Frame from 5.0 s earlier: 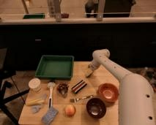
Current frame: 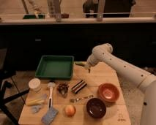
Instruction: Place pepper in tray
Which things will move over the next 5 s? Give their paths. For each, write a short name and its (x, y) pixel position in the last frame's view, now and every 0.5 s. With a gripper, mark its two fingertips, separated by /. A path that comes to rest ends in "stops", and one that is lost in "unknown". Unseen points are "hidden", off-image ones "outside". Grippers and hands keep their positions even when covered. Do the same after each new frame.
long green pepper: (83, 65) (81, 65) (79, 65) (76, 66) (74, 66) (72, 66) (70, 67) (67, 67) (65, 67) (63, 67) (60, 68)
robot's right gripper: (87, 66)/(88, 65) (83, 66)/(83, 65) (79, 65)/(80, 65) (75, 65)/(75, 64) (71, 65)/(72, 64) (69, 65)/(69, 65) (67, 66)/(68, 65) (66, 67)/(66, 66) (64, 67)/(64, 66) (63, 68)/(64, 67) (63, 69)/(63, 67)

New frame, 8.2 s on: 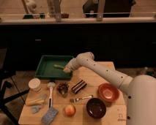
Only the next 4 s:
robot's right gripper: (64, 70)/(66, 67) (64, 69)/(65, 66) (64, 69)/(66, 66) (65, 68)/(66, 67) (65, 67)/(66, 67) (65, 67)/(65, 66) (64, 68)/(65, 66) (62, 72)/(67, 62) (62, 72)/(67, 61)

